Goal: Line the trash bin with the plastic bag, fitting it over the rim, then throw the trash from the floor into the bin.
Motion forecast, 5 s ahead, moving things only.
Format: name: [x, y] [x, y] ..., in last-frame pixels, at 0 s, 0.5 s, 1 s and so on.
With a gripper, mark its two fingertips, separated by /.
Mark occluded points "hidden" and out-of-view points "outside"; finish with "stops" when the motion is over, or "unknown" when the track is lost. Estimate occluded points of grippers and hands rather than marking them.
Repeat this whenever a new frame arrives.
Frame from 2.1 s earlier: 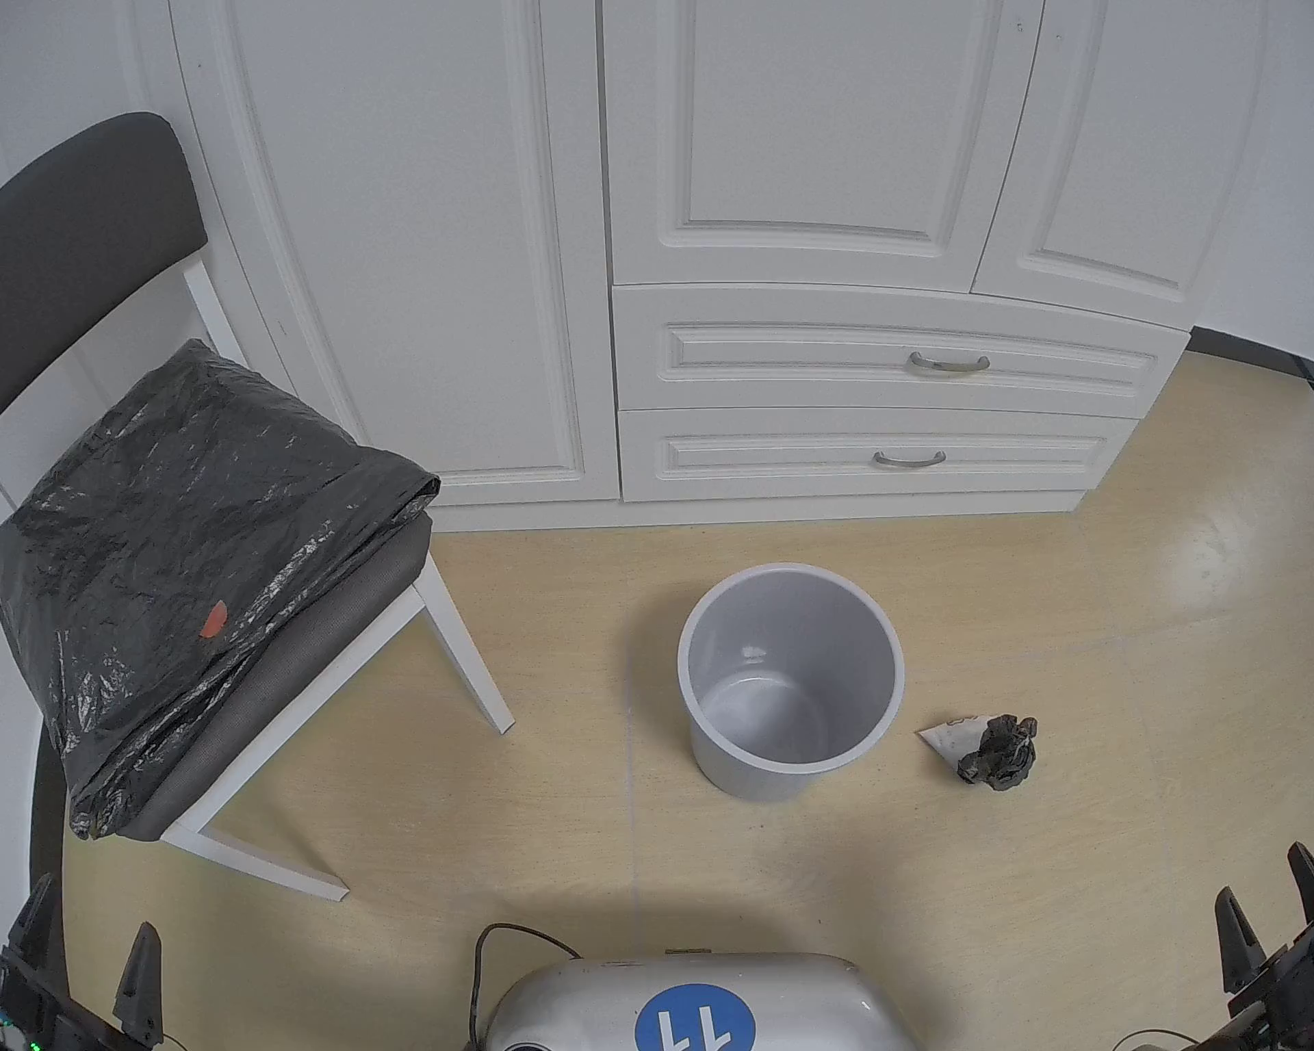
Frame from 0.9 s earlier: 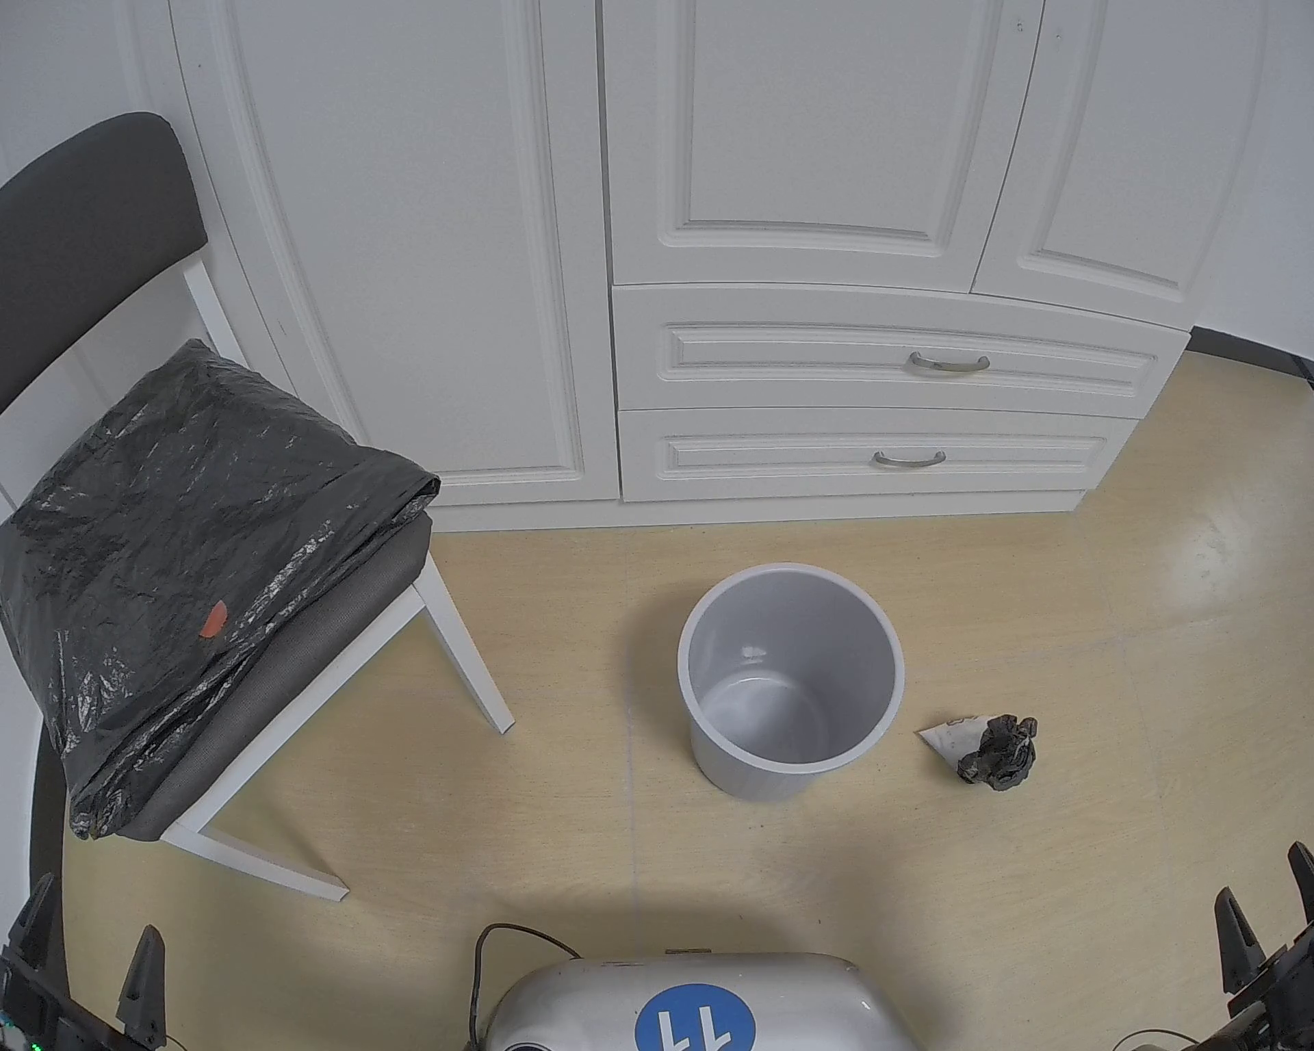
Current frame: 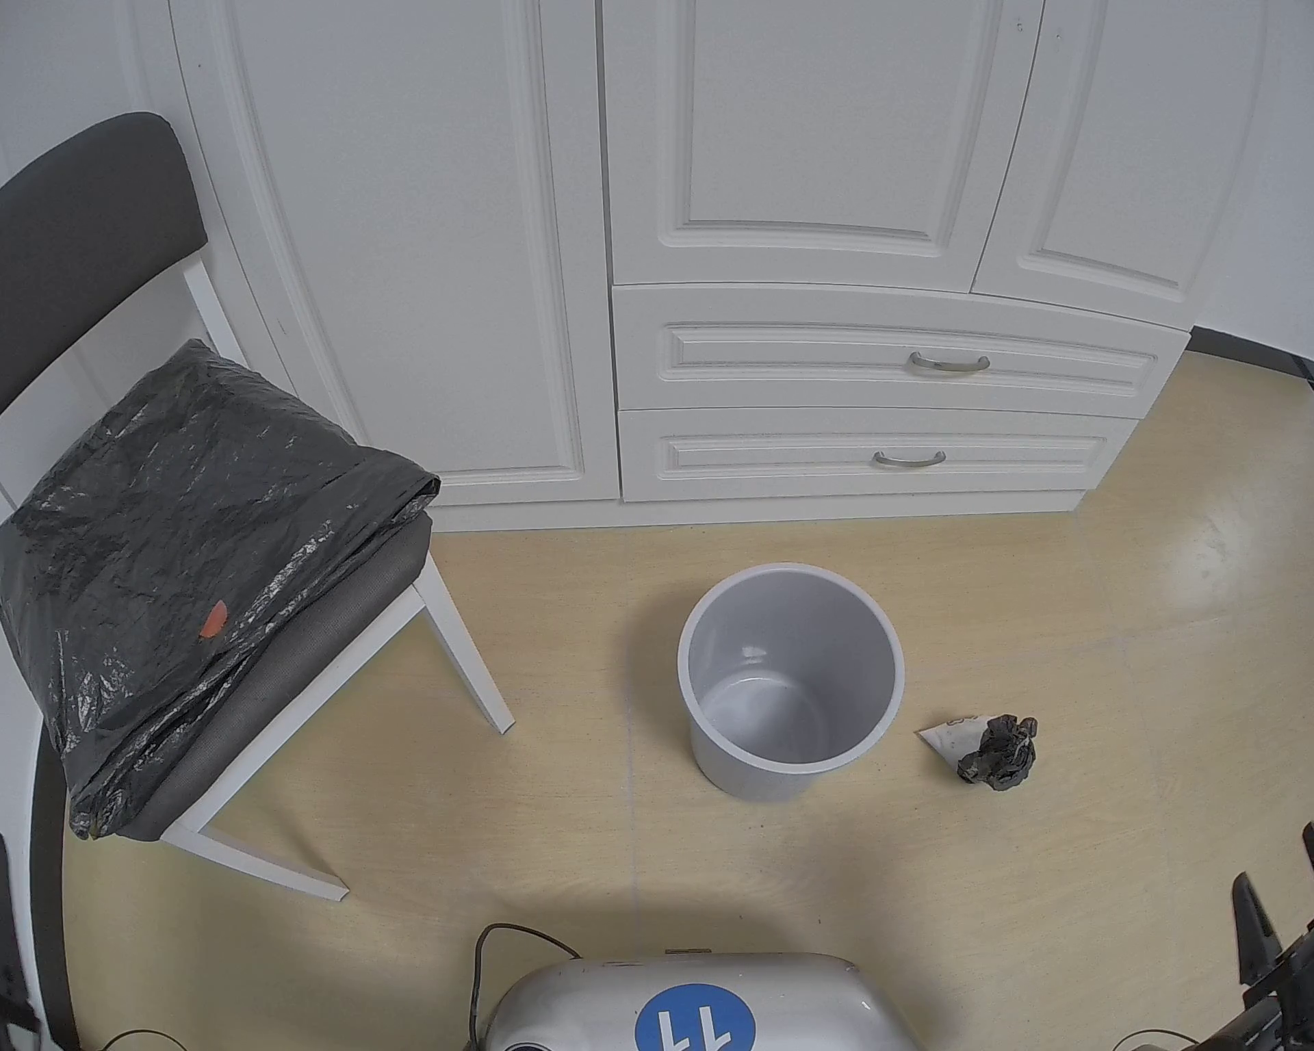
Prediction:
robot's left gripper: outside outside outside/[67, 797] [19, 825]/[105, 882] [21, 809]/[99, 842] [48, 788]/[127, 812] [41, 771]/[116, 790] outside/[64, 737] [9, 770]/[77, 763] [21, 784]/[83, 766] [6, 747]/[59, 719]
robot's right gripper: [1239, 880]/[1305, 831] [1290, 782]/outside [1239, 609]/[1296, 611] [1175, 601]/[1242, 608] [1165, 610]/[1233, 617] [1171, 608]/[1239, 616] [1182, 594]/[1247, 607] [1194, 578]/[1257, 594] stops

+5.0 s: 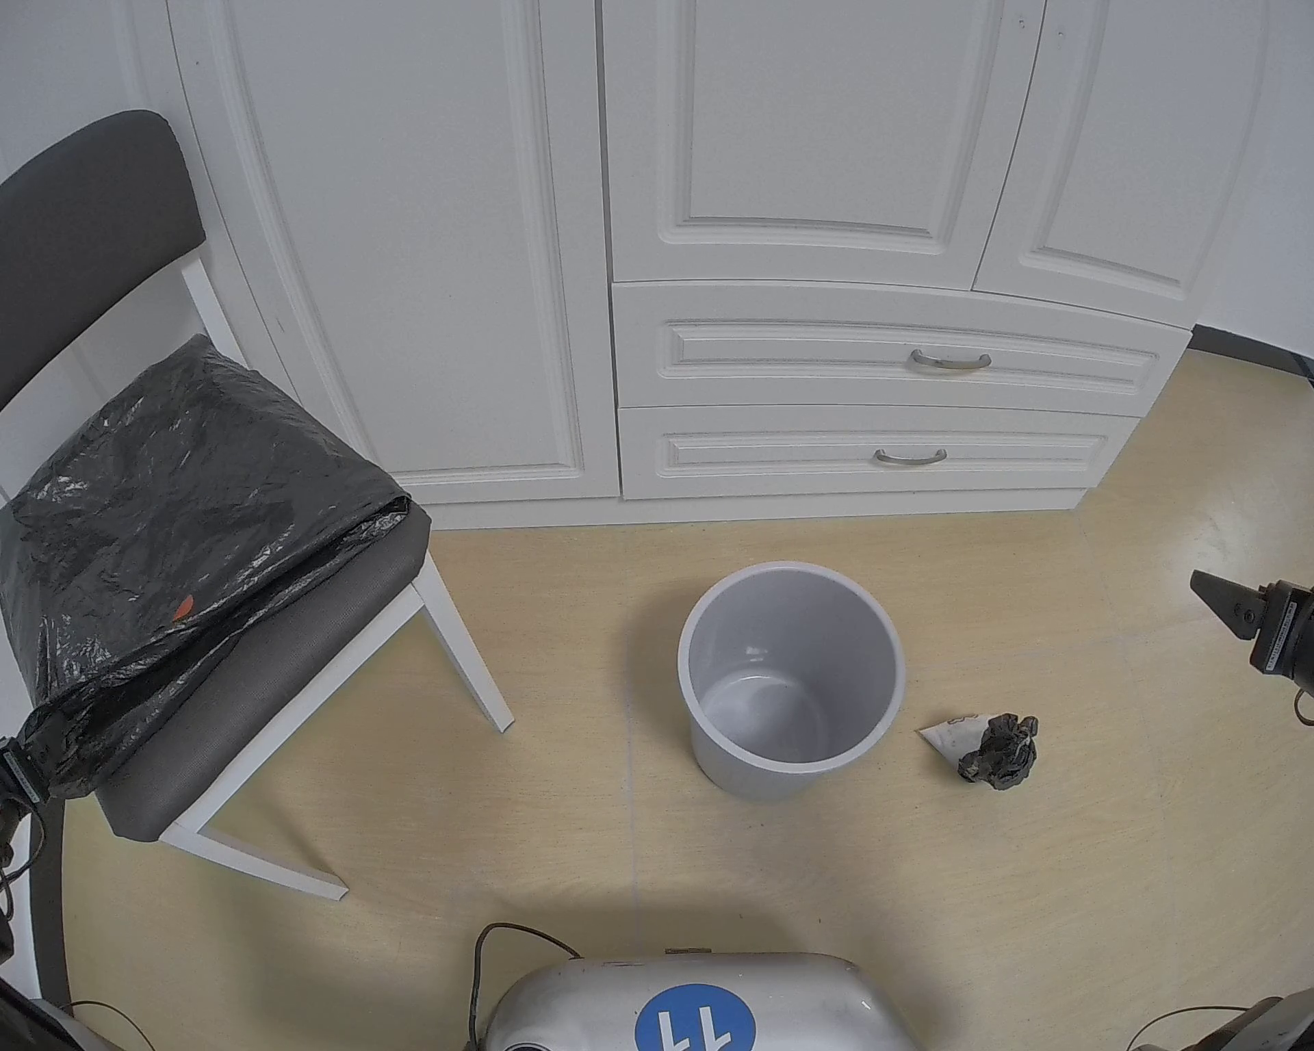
black plastic bag: [173, 550] [173, 548] [173, 548] [173, 548] [177, 544] [209, 505] [285, 474] [390, 444] [407, 420] [393, 405] [379, 404]
robot's left gripper: [6, 747]/[59, 719] [1, 731]/[54, 706] [20, 751]/[70, 722] [35, 747]/[80, 721] [60, 731]/[63, 730] [130, 633]/[133, 631] [259, 465]/[264, 462] [263, 310]/[268, 305] [243, 276]/[247, 269] [192, 226]/[195, 219] [154, 229]/[156, 221]
robot's right gripper: [1196, 578]/[1259, 593] [1193, 584]/[1256, 598] [1193, 585]/[1255, 598] [1195, 582]/[1258, 595] [1198, 593]/[1262, 593] [1197, 622]/[1261, 617] [1204, 612]/[1262, 599] [1123, 580]/[1184, 544] [1048, 615]/[1125, 583] [938, 611]/[1030, 594] [852, 560]/[951, 569]

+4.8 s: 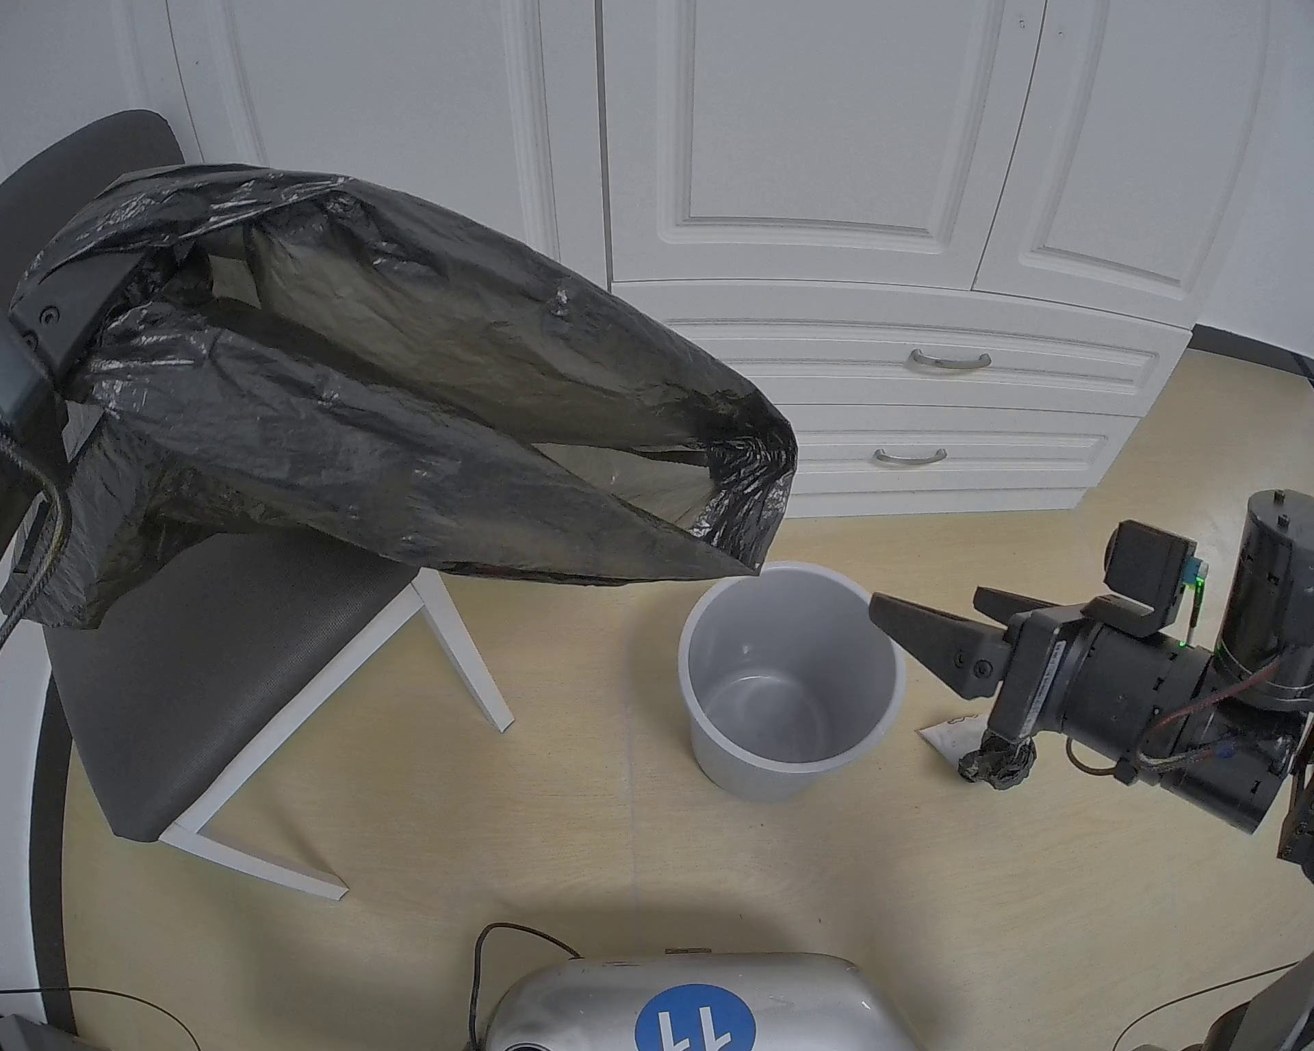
black plastic bag: [380, 396] [378, 415] [384, 427] [402, 456] [404, 470] [402, 480] [407, 491] [432, 494] [587, 535] [843, 616] [932, 628]
robot's left gripper: [170, 223]/[172, 215] [157, 229]/[158, 221] [175, 245]/[176, 237] [178, 250]/[177, 243] [181, 275]/[180, 269] [184, 288]/[183, 282] [197, 303]/[197, 298] [198, 303]/[198, 298] [296, 424]/[299, 422] [577, 631]/[586, 633] [671, 635]/[679, 635]
robot's right gripper: [879, 605]/[978, 597] [816, 569]/[915, 579] [750, 551]/[839, 580] [719, 569]/[815, 588] [746, 599]/[852, 592] [754, 612]/[865, 595] [748, 621]/[858, 601] [814, 602]/[820, 601] [949, 489]/[954, 488] [1114, 472]/[1119, 470] [1207, 520]/[1212, 518]

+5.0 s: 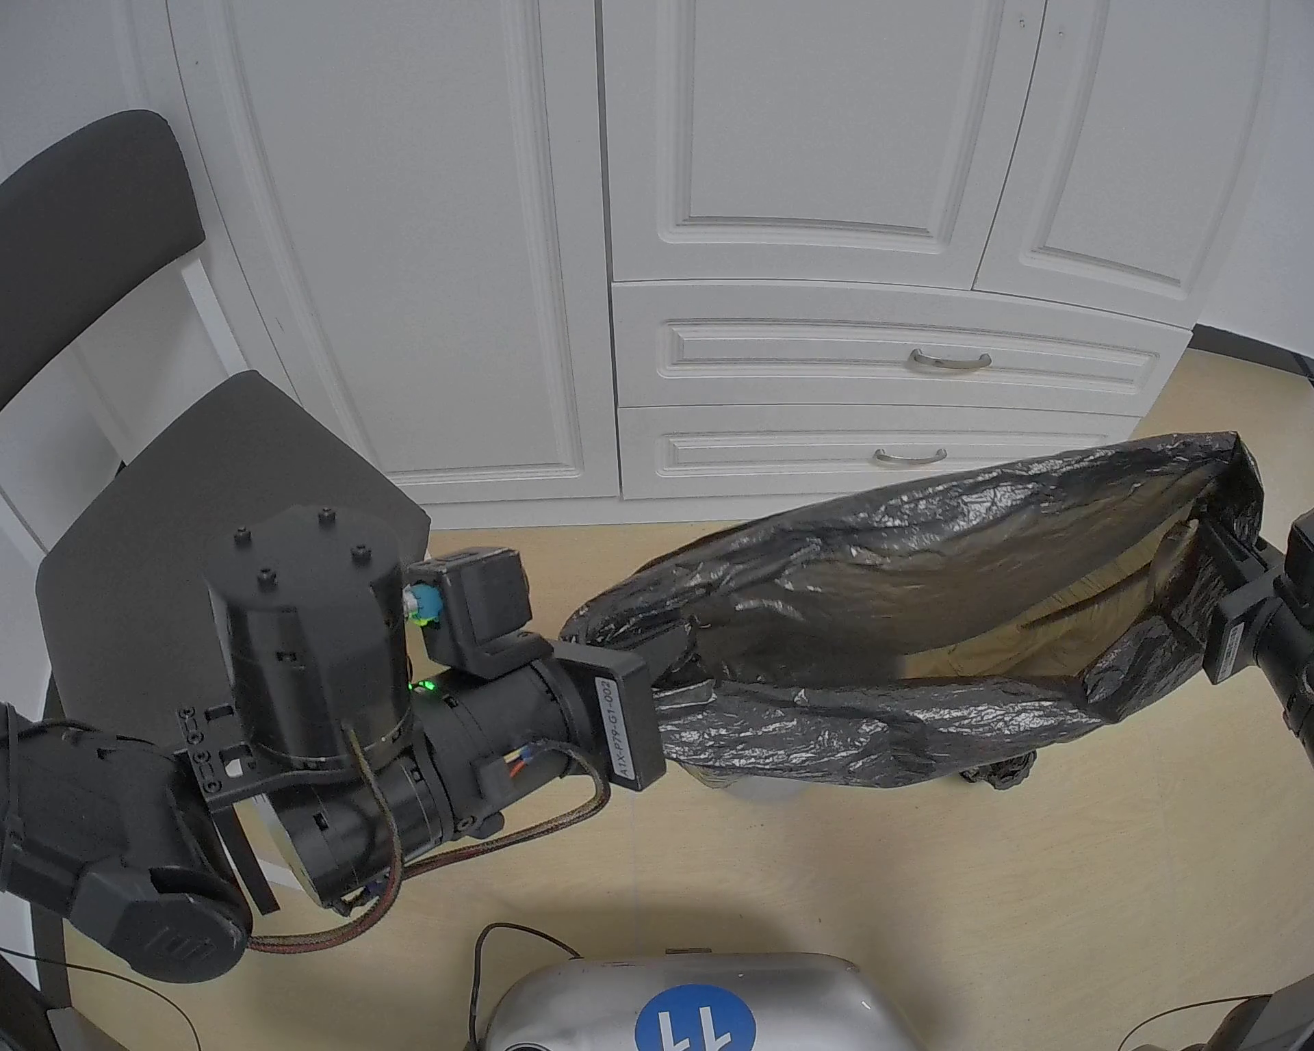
black plastic bag: [932, 628] [895, 641] [858, 644] [851, 643] [869, 648] [889, 623] [888, 575] [881, 606] [849, 641] [817, 676] [808, 675]
robot's left gripper: [671, 635]/[679, 635] [634, 631]/[642, 632] [582, 544]/[590, 543] [573, 534]/[580, 534] [595, 593]/[603, 595] [608, 539]/[616, 540] [636, 493]/[644, 493] [592, 541]/[600, 543] [546, 540]/[553, 542] [495, 582]/[502, 584] [503, 557]/[512, 559]
robot's right gripper: [1207, 520]/[1212, 518] [1227, 597]/[1232, 593] [1235, 663]/[1240, 657] [1233, 670]/[1237, 665] [1226, 656]/[1231, 650] [1194, 612]/[1199, 607] [1174, 592]/[1179, 588] [1193, 599]/[1198, 595] [1204, 614]/[1209, 609] [1205, 622]/[1210, 618] [1198, 629]/[1203, 624]

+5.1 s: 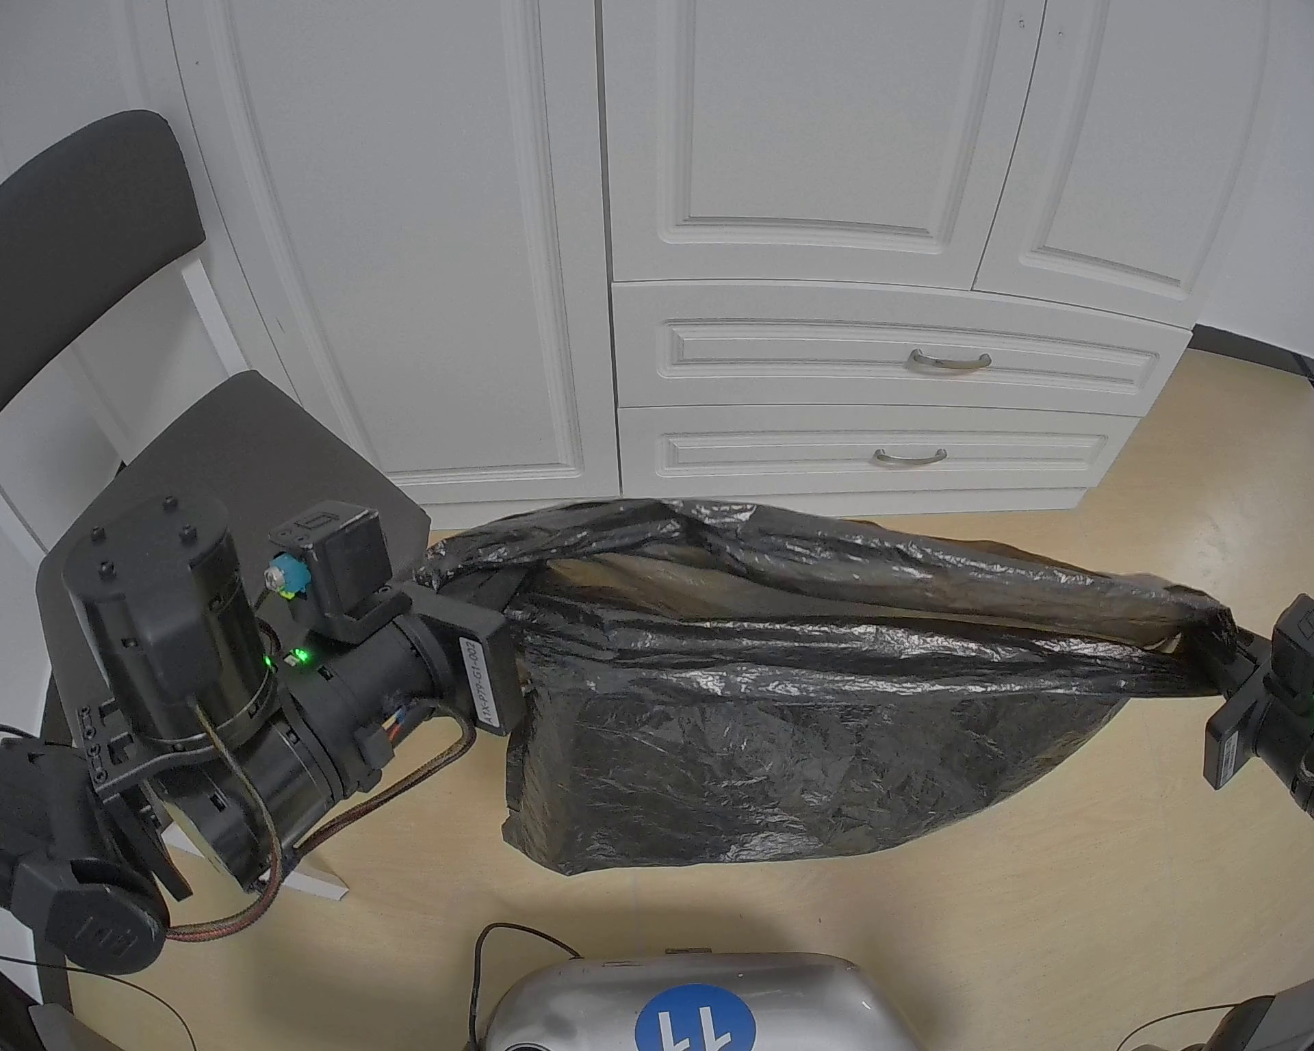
black plastic bag: [807, 673] [831, 623] [838, 554] [809, 499] [796, 466] [824, 517] [831, 638] [833, 659] [831, 665] [826, 671] [821, 659]
robot's left gripper: [512, 557]/[521, 559] [576, 539]/[584, 541] [607, 451]/[615, 452] [575, 408]/[582, 407] [558, 368]/[565, 366] [583, 441]/[589, 439] [617, 701]/[624, 703] [597, 707]/[602, 708] [591, 668]/[597, 670] [628, 712]/[634, 715] [604, 730]/[609, 733]
robot's right gripper: [1192, 628]/[1197, 624] [1159, 602]/[1164, 598] [1141, 503]/[1146, 501] [1112, 457]/[1117, 457] [1107, 425]/[1112, 425] [1109, 500]/[1114, 499] [1091, 675]/[1095, 672] [1111, 683]/[1115, 680] [1091, 689]/[1095, 685] [1059, 670]/[1064, 666] [1077, 666]/[1081, 663]

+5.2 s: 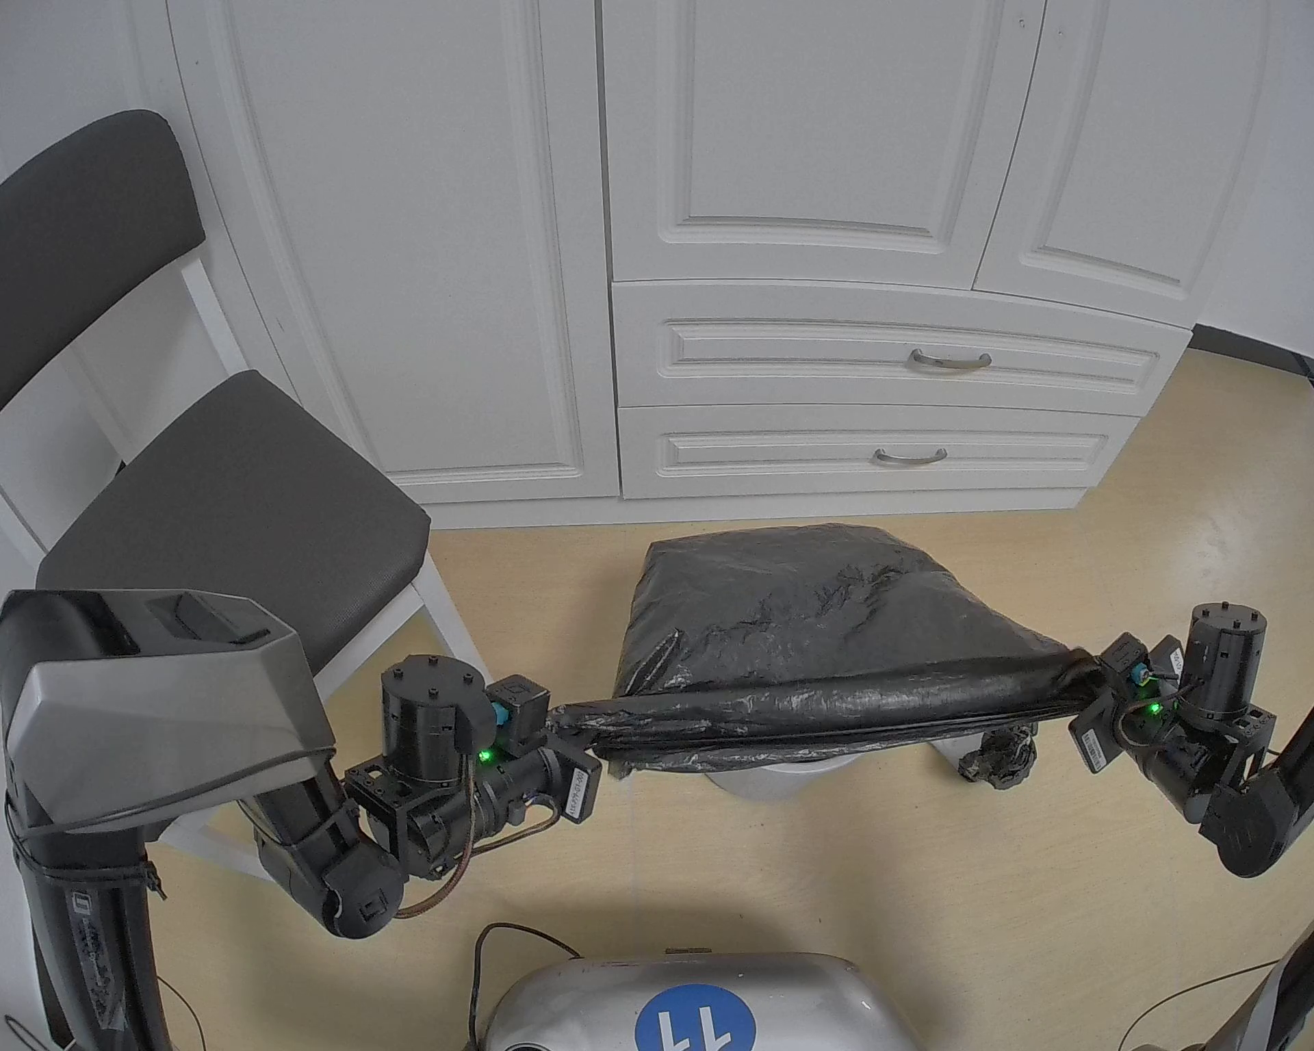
black plastic bag: [819, 655] [815, 653] [810, 665] [803, 683] [794, 686] [788, 677] [781, 677] [779, 674] [778, 671] [771, 674] [763, 678]
robot's left gripper: [580, 720]/[585, 723] [564, 694]/[570, 696] [594, 697]/[600, 700] [672, 717]/[678, 721] [689, 702]/[695, 705] [736, 720]/[742, 723] [756, 735]/[761, 738] [773, 742]/[802, 749] [752, 758]/[861, 785] [763, 722]/[874, 738] [774, 834]/[873, 871]
robot's right gripper: [1097, 665]/[1101, 662] [1105, 676]/[1109, 672] [1044, 653]/[1047, 649] [969, 675]/[973, 670] [945, 646]/[950, 642] [871, 636]/[876, 632] [833, 643]/[839, 642] [835, 594]/[840, 595] [831, 591]/[837, 593] [790, 617]/[796, 618] [787, 621]/[793, 622]

